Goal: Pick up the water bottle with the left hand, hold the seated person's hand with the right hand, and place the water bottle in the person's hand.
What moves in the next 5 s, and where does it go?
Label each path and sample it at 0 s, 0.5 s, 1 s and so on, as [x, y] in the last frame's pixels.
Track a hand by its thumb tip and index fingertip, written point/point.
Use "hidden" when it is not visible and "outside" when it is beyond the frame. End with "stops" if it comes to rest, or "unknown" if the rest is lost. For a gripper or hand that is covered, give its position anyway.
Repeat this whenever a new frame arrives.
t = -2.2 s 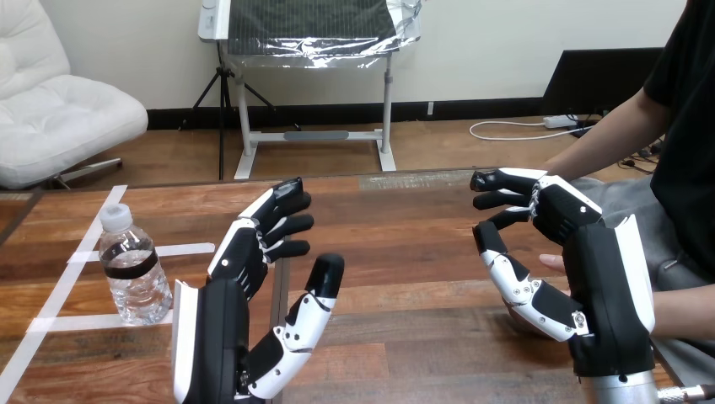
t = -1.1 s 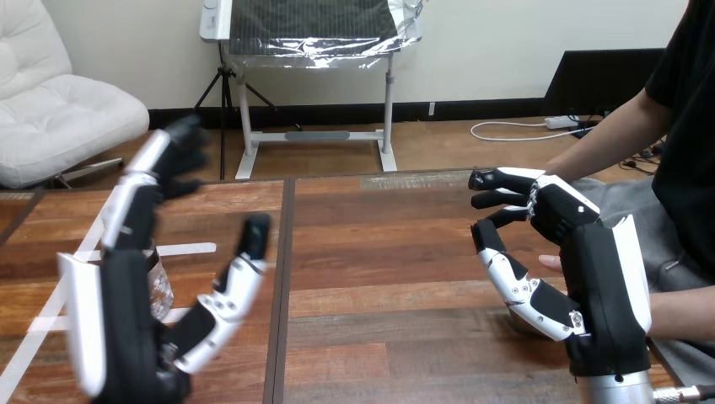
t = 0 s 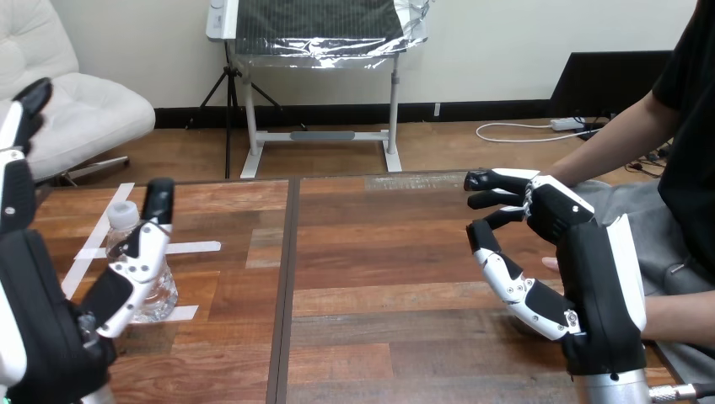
left robot hand: [162, 183]/[46, 83] [168, 193]/[60, 103] [174, 203]/[75, 123] [183, 214]/[91, 143] [194, 227]/[109, 165] [202, 238]/[123, 182] [203, 237]/[124, 183] [203, 236]/[125, 184] [203, 236]/[125, 185] [197, 240]/[120, 190] [189, 243]/[110, 201]

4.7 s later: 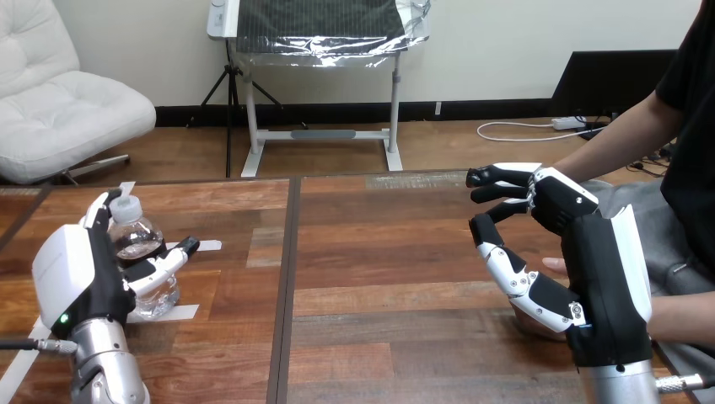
clear water bottle: [142, 262] [142, 262] [142, 262] [144, 262] [154, 261] [158, 261] [159, 261] [159, 261] [159, 261] [159, 261] [165, 264]
left robot hand: [194, 242]/[117, 193] [185, 243]/[105, 206] [185, 252]/[104, 228] [185, 254]/[108, 233] [187, 256]/[120, 235] [195, 259]/[128, 241] [200, 260]/[130, 242] [205, 263]/[132, 241] [205, 268]/[133, 239] [202, 269]/[134, 237] [201, 264]/[139, 237]

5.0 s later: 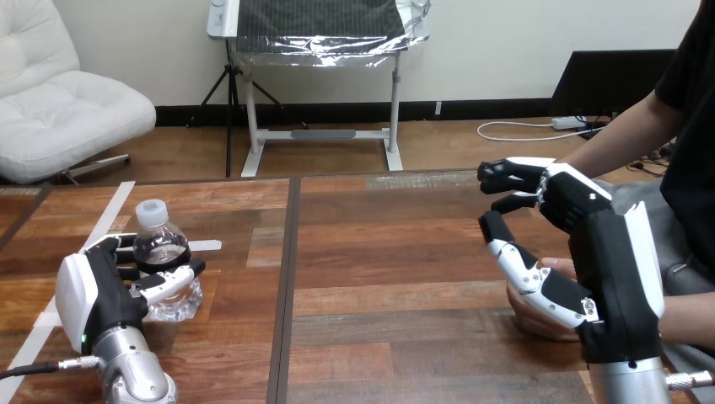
clear water bottle: [165, 264] [166, 266] [168, 266] [172, 265] [194, 256] [221, 247] [239, 241] [254, 234] [270, 227] [274, 221] [276, 214]
left robot hand: [201, 264]/[139, 237] [203, 264]/[141, 238] [206, 263]/[142, 238] [209, 263]/[145, 239] [228, 255]/[162, 231] [254, 247]/[183, 224] [273, 242]/[199, 216] [290, 237]/[214, 207] [306, 231]/[228, 197] [312, 225]/[232, 189] [314, 219]/[232, 182]
right robot hand: [487, 215]/[479, 172] [487, 215]/[480, 171] [492, 214]/[485, 169] [492, 214]/[486, 168] [493, 214]/[487, 166] [493, 217]/[488, 166] [497, 240]/[491, 178] [504, 276]/[496, 196] [511, 312]/[502, 215] [536, 324]/[526, 223] [566, 329]/[554, 228]

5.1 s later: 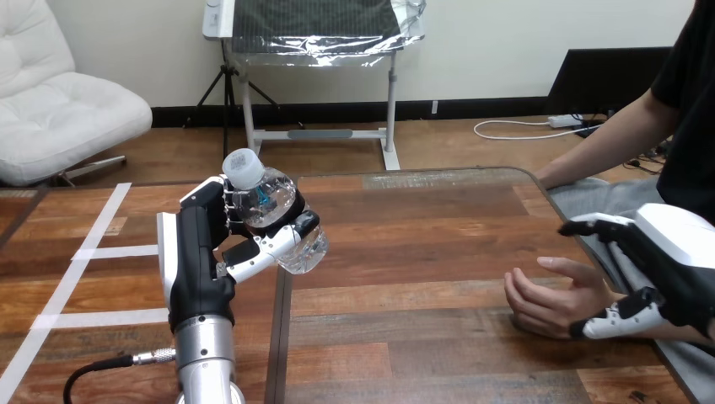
left robot hand: [315, 218]/[232, 181] [311, 217]/[229, 181] [311, 217]/[228, 180] [313, 217]/[231, 179] [309, 217]/[227, 179] [308, 217]/[227, 179] [308, 217]/[226, 179] [306, 217]/[222, 180] stops
right robot hand: [572, 330]/[560, 229] [592, 331]/[585, 230] [606, 347]/[596, 245] [608, 361]/[594, 261] [620, 372]/[604, 279] [626, 372]/[608, 283] [630, 372]/[611, 288] [637, 365]/[615, 287] [644, 358]/[618, 286] [649, 352]/[621, 286] [647, 350]/[620, 285]
person's left hand: [538, 261]/[515, 270] [537, 260]/[515, 269] [535, 260]/[514, 269] [537, 261]/[517, 270] [537, 262]/[516, 271] [536, 263]/[516, 271] [533, 264]/[514, 272] [531, 265]/[513, 272] [529, 265]/[512, 272] stops

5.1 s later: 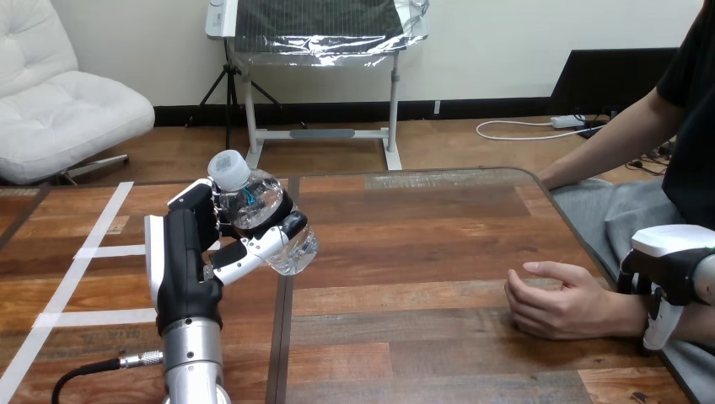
clear water bottle: [264, 214] [260, 215] [258, 218] [255, 221] [254, 222] [253, 222] [252, 222] [251, 222] [250, 222] [253, 223] [266, 223]
left robot hand: [303, 219]/[218, 182] [298, 220]/[213, 184] [295, 222]/[211, 187] [293, 225]/[208, 191] [292, 225]/[207, 192] [291, 225]/[206, 192] [290, 225]/[205, 192] [289, 225]/[204, 192] [288, 225]/[203, 192] [291, 226]/[206, 192] [303, 227]/[220, 191]
right robot hand: [647, 349]/[620, 285] [635, 345]/[617, 281] [625, 337]/[611, 278] [616, 330]/[606, 275] [610, 327]/[603, 273] [604, 323]/[600, 270] [594, 320]/[594, 267] [585, 319]/[587, 265] [577, 319]/[583, 264] [572, 319]/[581, 259] [565, 315]/[576, 250]
person's left hand: [524, 266]/[511, 271] [521, 263]/[508, 268] [516, 259]/[505, 263] [512, 254]/[502, 258] [509, 252]/[500, 256] [507, 250]/[500, 252] [502, 249]/[495, 250] [496, 248]/[488, 249] [492, 246]/[484, 248] [493, 241]/[484, 244] [490, 232]/[480, 235]

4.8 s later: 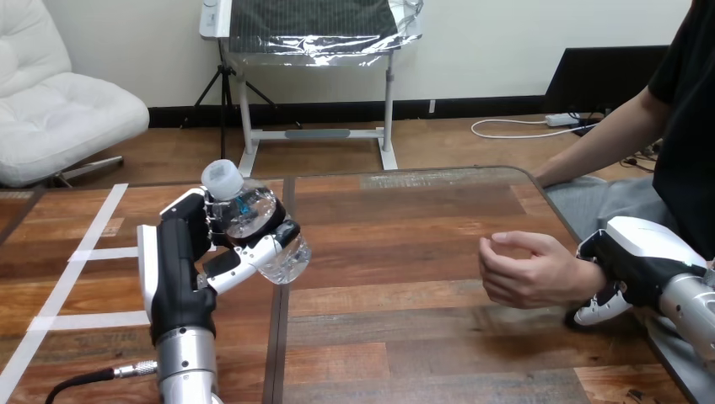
clear water bottle: [258, 223] [277, 223] [300, 216] [324, 209] [343, 205] [361, 205] [377, 208] [384, 208] [391, 209] [399, 210] [408, 211]
left robot hand: [296, 227]/[211, 192] [314, 229]/[234, 189] [338, 223]/[257, 178] [361, 218]/[281, 168] [380, 215]/[301, 161] [398, 217]/[320, 159] [415, 221]/[339, 160] [423, 222]/[347, 159] [431, 223]/[355, 159] [439, 223]/[364, 158] [449, 224]/[375, 158]
right robot hand: [567, 319]/[579, 253] [561, 309]/[572, 246] [550, 301]/[562, 236] [539, 292]/[552, 227] [528, 286]/[541, 218] [518, 280]/[530, 210] [508, 277]/[519, 207] [503, 279]/[512, 208] [497, 282]/[504, 209] stops
person's left hand: [493, 237]/[484, 240] [486, 225]/[475, 228] [471, 219]/[451, 242] [455, 213]/[427, 256] [438, 205]/[407, 257] [422, 200]/[393, 258] [408, 202]/[384, 267] [405, 202]/[375, 266] [402, 201]/[367, 266] [402, 201]/[363, 265] [412, 200]/[379, 263]

